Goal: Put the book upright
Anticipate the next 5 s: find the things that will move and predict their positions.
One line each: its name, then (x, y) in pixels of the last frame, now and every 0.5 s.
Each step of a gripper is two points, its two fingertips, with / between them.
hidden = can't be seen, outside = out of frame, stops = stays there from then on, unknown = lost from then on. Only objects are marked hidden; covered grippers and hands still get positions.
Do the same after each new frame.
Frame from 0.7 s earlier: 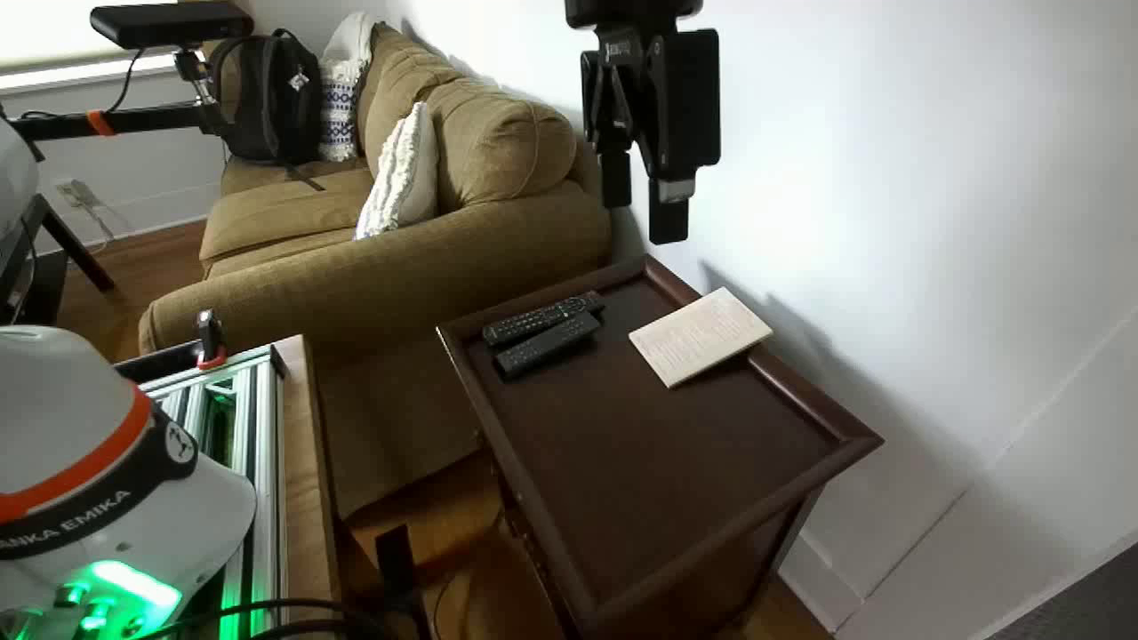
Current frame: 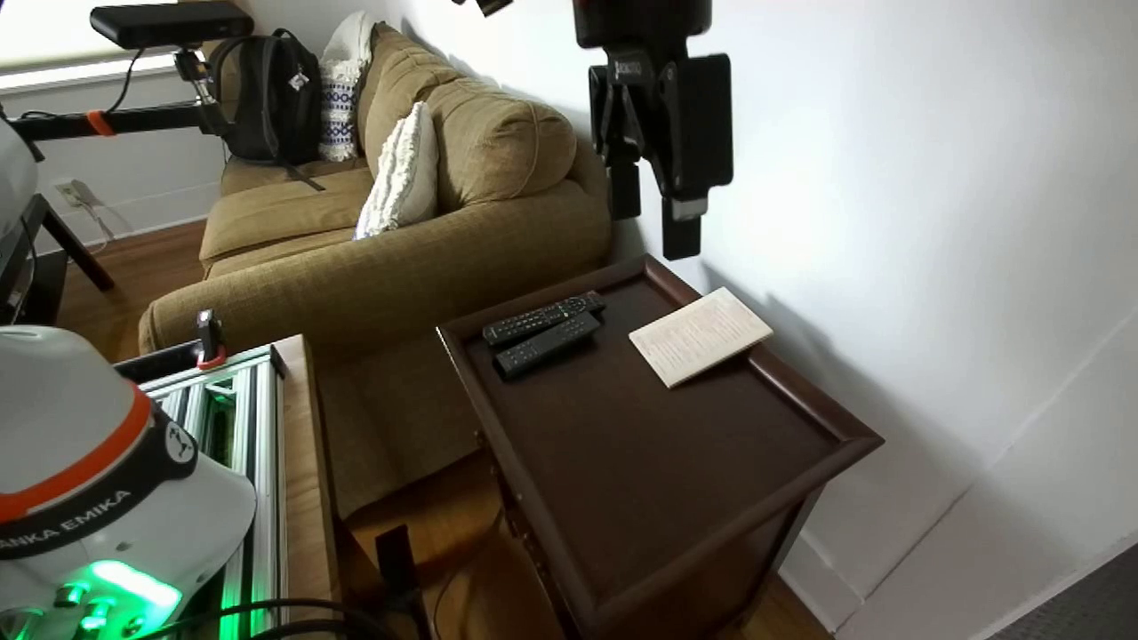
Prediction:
gripper: (685, 258)/(631, 222) (747, 357)/(685, 296) (707, 320)/(664, 254) (719, 349)/(681, 281) (726, 365)/(694, 298) (734, 376)/(703, 316) (746, 383)/(715, 329) (734, 382)/(705, 332) (739, 378)/(710, 329) (733, 367)/(709, 326) (721, 356)/(713, 342)

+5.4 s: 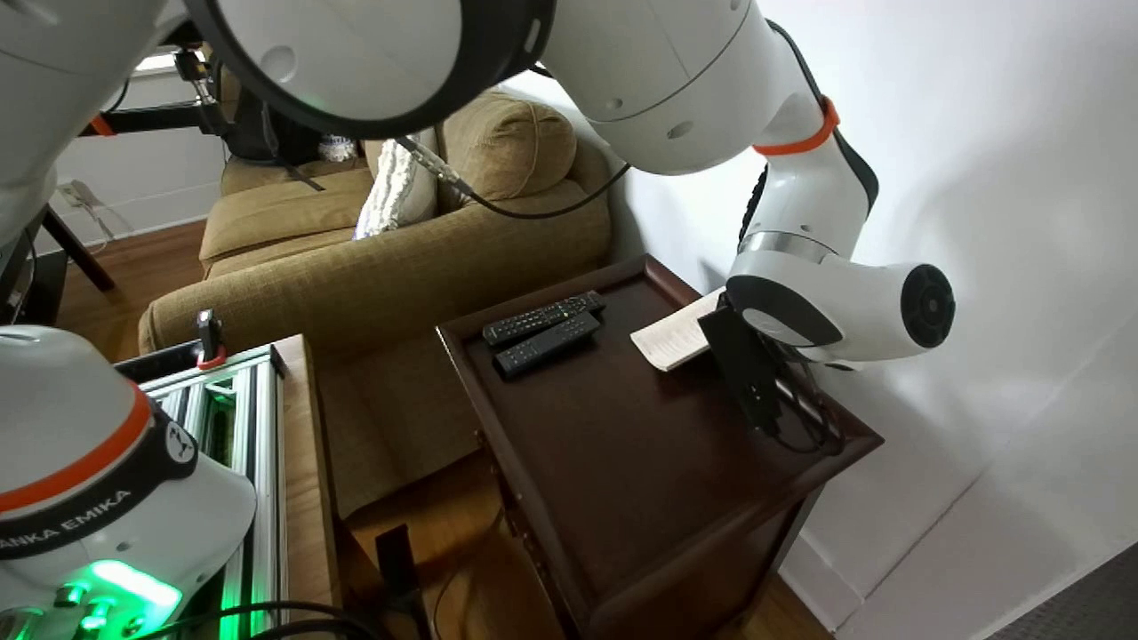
cream paperback book: (701, 325) (714, 324) (708, 344) (700, 367) (693, 387) (688, 394) (683, 398) (683, 403) stops
gripper: (718, 343)/(714, 336) (735, 327)/(732, 321) (728, 317)/(724, 311) (711, 332)/(706, 327) (712, 374)/(706, 370) (705, 380)/(699, 377) (702, 374)/(688, 366) (727, 344)/(689, 317) (729, 322)/(691, 281) (728, 319)/(692, 274) (722, 327)/(688, 280)

